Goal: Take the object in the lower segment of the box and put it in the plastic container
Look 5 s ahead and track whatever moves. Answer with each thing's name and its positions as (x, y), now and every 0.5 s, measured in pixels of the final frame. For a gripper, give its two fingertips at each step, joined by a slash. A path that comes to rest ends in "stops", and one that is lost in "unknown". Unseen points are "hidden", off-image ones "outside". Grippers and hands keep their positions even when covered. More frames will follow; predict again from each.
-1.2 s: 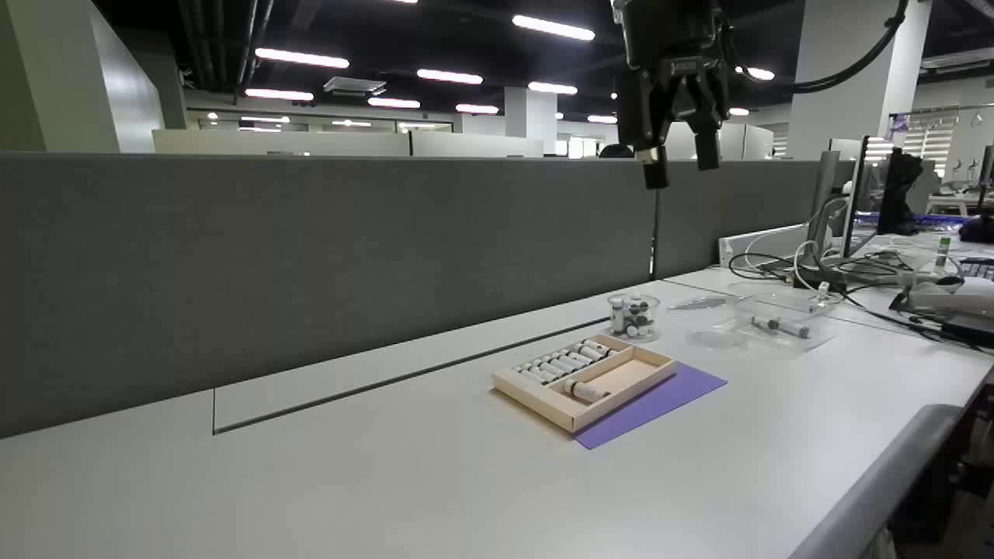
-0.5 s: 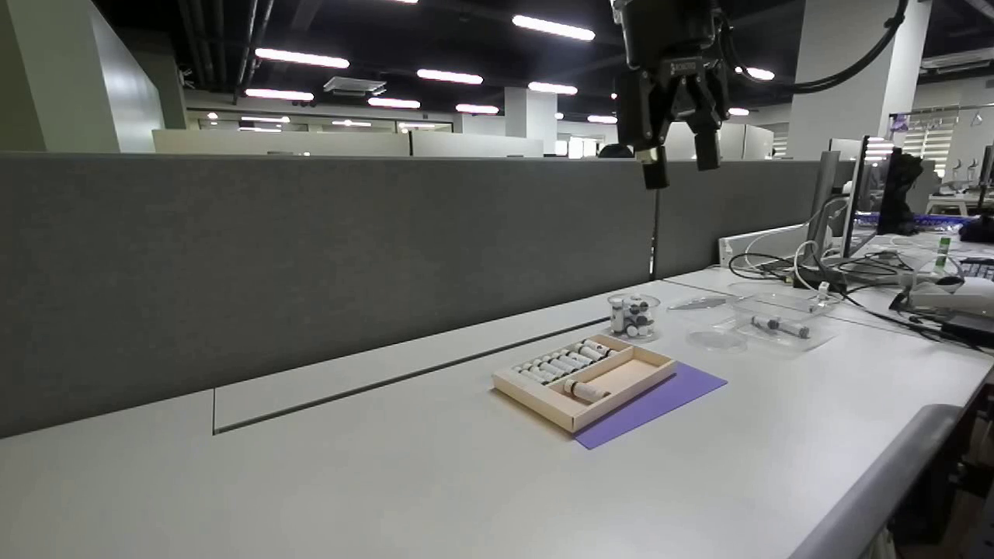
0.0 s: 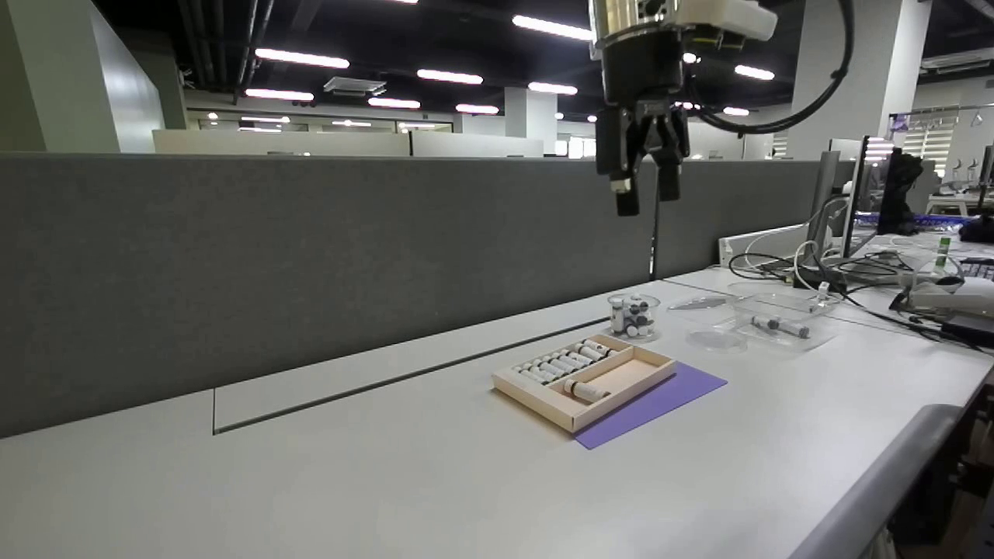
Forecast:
white tube with brown end: (586, 393) (586, 393) (586, 393) (586, 393) (586, 393) (586, 393) (596, 389) (633, 362) (694, 323) (750, 302) (777, 290)
gripper: (665, 200)/(629, 214) (601, 281)/(571, 296) (576, 337)/(544, 354) (573, 340)/(540, 358) (594, 354)/(562, 371) (608, 384)/(580, 400) (596, 389)/(585, 395) (621, 368)/(613, 370) (696, 323)/(686, 323) (754, 302)/(744, 303) (777, 285)/(767, 287)

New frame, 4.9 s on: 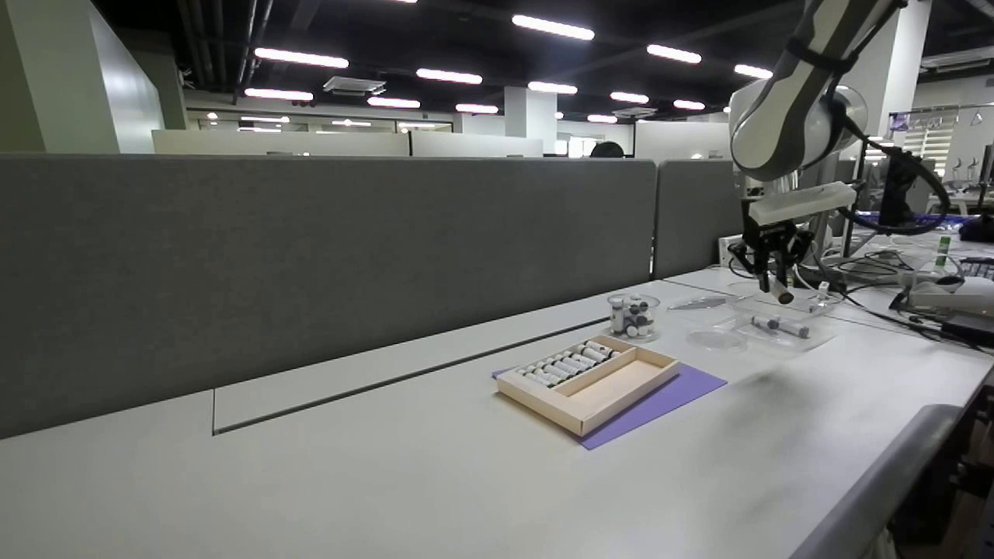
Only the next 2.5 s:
white tube with brown end: (778, 290) (776, 288) (792, 275) (801, 269) (780, 287) (752, 323)
gripper: (778, 285)/(767, 287) (776, 285)/(765, 287) (792, 269)/(781, 271) (808, 251)/(797, 251) (801, 250)/(781, 248) (806, 236)/(762, 233)

